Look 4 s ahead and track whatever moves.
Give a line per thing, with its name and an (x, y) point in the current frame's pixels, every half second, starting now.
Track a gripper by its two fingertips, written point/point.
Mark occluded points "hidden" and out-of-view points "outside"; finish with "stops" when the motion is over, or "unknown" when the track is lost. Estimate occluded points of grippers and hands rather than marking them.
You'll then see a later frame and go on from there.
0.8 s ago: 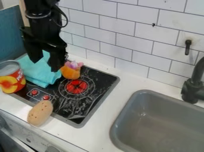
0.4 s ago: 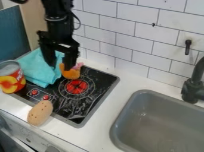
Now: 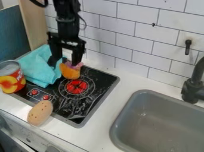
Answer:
orange plush bunny: (71, 69) (74, 69) (77, 69) (80, 68) (83, 95) (86, 123) (87, 131) (84, 132) (83, 132)
black robot gripper: (57, 60)/(75, 65) (62, 62)/(77, 66) (66, 63)/(80, 67) (71, 65)/(83, 68) (76, 91)/(87, 96) (80, 118)/(90, 125) (80, 127)/(91, 134) (69, 108)/(91, 120) (46, 76)/(69, 84)

